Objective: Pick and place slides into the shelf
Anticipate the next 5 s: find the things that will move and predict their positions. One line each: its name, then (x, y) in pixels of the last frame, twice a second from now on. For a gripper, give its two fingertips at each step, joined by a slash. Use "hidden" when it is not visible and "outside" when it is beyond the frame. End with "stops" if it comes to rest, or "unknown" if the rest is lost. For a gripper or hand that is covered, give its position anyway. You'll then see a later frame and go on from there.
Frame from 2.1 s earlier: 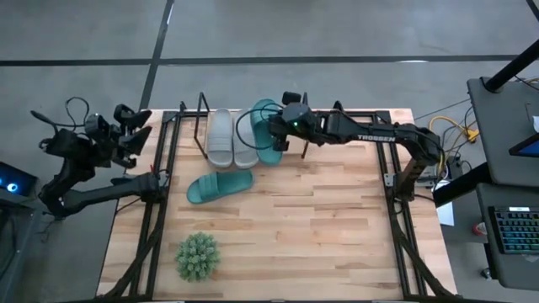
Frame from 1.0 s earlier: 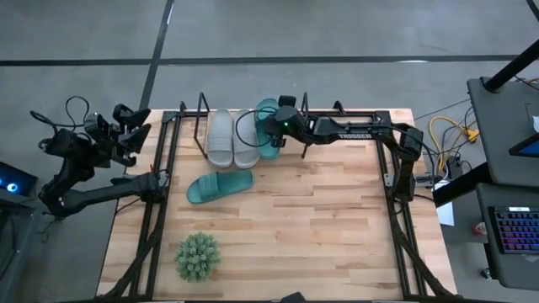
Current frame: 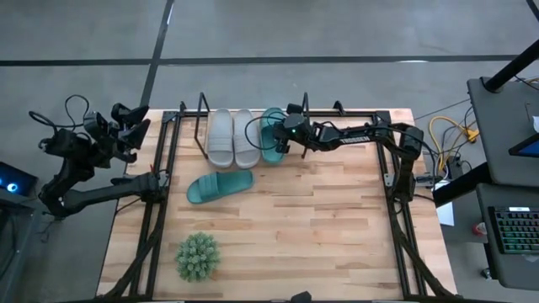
teal slide sandal: (273, 136) (269, 136) (265, 136) (259, 136) stops
white slide sandal: (220, 138) (219, 138) (216, 138) (209, 138) stops
white slide sandal: (246, 139) (244, 139) (240, 139) (233, 140) stops
black metal shoe rack: (253, 130) (253, 130) (250, 130) (242, 131) stops
robot's left gripper: (163, 108)/(165, 119) (163, 108)/(165, 119) (163, 108)/(165, 119) (164, 108)/(165, 119) (164, 109)/(165, 119) (164, 109)/(165, 120) (164, 109)/(165, 120) (164, 110)/(165, 121) (168, 113)/(169, 124) (170, 116)/(172, 127) (181, 154)/(185, 161)
robot's right gripper: (274, 123)/(274, 123) (270, 121)/(270, 121) (264, 126)/(264, 126) (261, 124)/(261, 124) (261, 123)/(261, 123) (259, 124)/(259, 123) (261, 129)/(262, 124) (261, 132)/(263, 127) (252, 132)/(255, 127) (247, 140)/(250, 139) (247, 144)/(249, 142)

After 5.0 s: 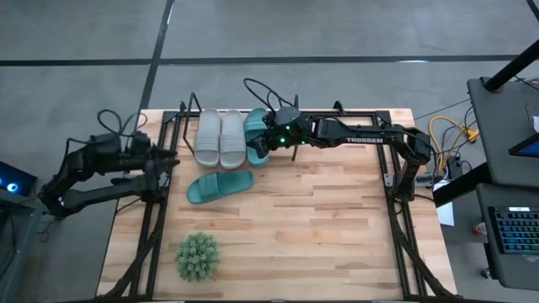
teal slide sandal: (220, 186) (220, 186) (220, 186) (220, 186) (220, 186) (220, 186) (221, 187) (223, 187) (224, 187) (227, 187) (233, 190)
robot's left gripper: (181, 154)/(185, 161) (182, 174)/(190, 172) (199, 168)/(205, 164) (197, 171)/(208, 170) (187, 178)/(200, 179) (191, 186)/(204, 186) (199, 190)/(210, 190) (205, 193)/(215, 192) (213, 194)/(216, 193) (218, 199)/(218, 199) (222, 196)/(222, 196)
robot's right gripper: (247, 144)/(249, 142) (247, 144)/(249, 142) (248, 146)/(250, 144) (256, 150)/(258, 148) (263, 140)/(264, 137) (266, 138)/(268, 136) (268, 136)/(270, 134) (268, 136)/(270, 134) (268, 136)/(270, 134) (269, 135)/(271, 132) (272, 132)/(274, 130)

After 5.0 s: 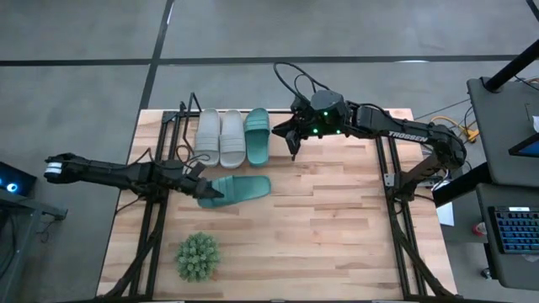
teal slide sandal: (233, 190) (237, 183) (242, 184) (248, 186) (260, 188) (272, 190) (280, 191) (279, 192) (278, 192) (277, 182) (280, 173)
robot's left gripper: (222, 196)/(222, 196) (222, 189)/(222, 189) (223, 189)/(223, 189) (230, 191)/(230, 191) (244, 192)/(244, 192) (254, 193)/(254, 193) (261, 194)/(261, 194) (260, 194)/(260, 194) (259, 191)/(259, 191) (256, 168)/(254, 170) (250, 154)/(248, 157)
robot's right gripper: (272, 132)/(274, 130) (276, 138)/(278, 130) (269, 156)/(269, 140) (262, 170)/(261, 155) (267, 185)/(263, 171) (272, 185)/(267, 172) (272, 182)/(268, 168) (271, 182)/(270, 181) (271, 176)/(271, 176) (273, 166)/(273, 166) (275, 155)/(275, 154)

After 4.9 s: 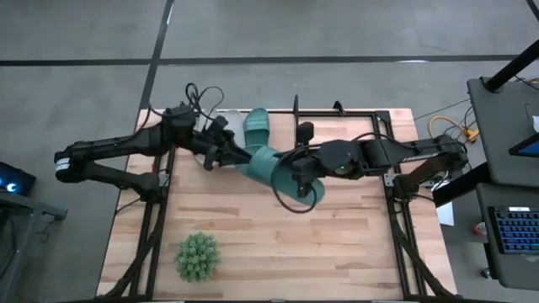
teal slide sandal: (280, 174) (282, 167) (279, 155) (271, 137) (269, 123) (272, 122) (276, 125) stops
robot's left gripper: (250, 157)/(249, 160) (240, 135)/(240, 140) (202, 108)/(202, 115) (191, 117)/(191, 123) (180, 119)/(180, 126) (179, 123)/(179, 130) stops
robot's right gripper: (274, 157)/(274, 157) (281, 147)/(281, 147) (287, 133)/(287, 133) (279, 118)/(279, 118) (278, 107)/(278, 107) (279, 106)/(279, 106) (282, 110)/(282, 110) (285, 111)/(285, 111) (284, 114)/(284, 114) (287, 116)/(287, 116) (285, 121)/(285, 121)

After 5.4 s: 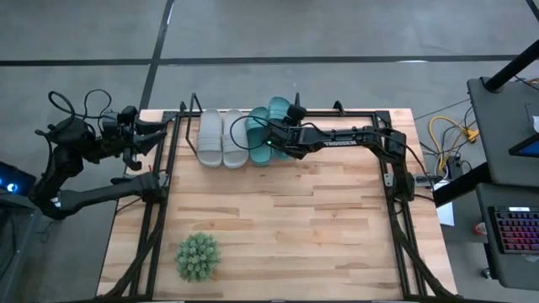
robot's left gripper: (177, 125)/(178, 131) (177, 125)/(178, 131) (177, 125)/(178, 131) (177, 125)/(178, 131) (178, 126)/(178, 132) (178, 125)/(178, 132) (177, 125)/(178, 132) (177, 124)/(178, 131) (176, 121)/(178, 127) (179, 116)/(181, 123) (184, 114)/(187, 120)
robot's right gripper: (285, 118)/(285, 118) (286, 117)/(286, 117) (286, 121)/(286, 121) (285, 125)/(285, 124) (284, 132)/(287, 126) (278, 128)/(282, 123) (249, 143)/(249, 141) (287, 155)/(287, 155) (325, 161)/(325, 161) (344, 144)/(344, 144) (363, 158)/(363, 158)

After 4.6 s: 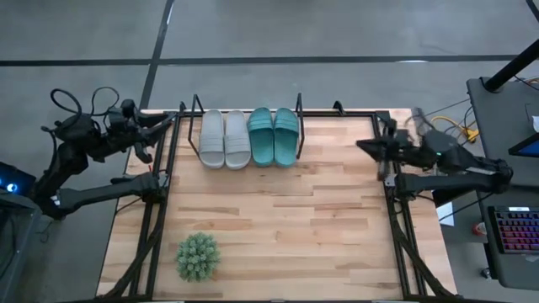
robot's left gripper: (180, 116)/(182, 123) (184, 114)/(187, 119) (185, 108)/(188, 114) (194, 114)/(196, 120) (209, 133)/(213, 138) (193, 144)/(196, 149) (197, 146)/(199, 152) (209, 153)/(211, 158) (213, 184)/(211, 190) (214, 169)/(215, 175) (216, 175)/(216, 176)
robot's right gripper: (353, 144)/(353, 144) (359, 162)/(359, 162) (342, 175)/(342, 175) (341, 173)/(341, 173) (341, 173)/(341, 173) (341, 173)/(341, 173) (341, 171)/(341, 171) stops

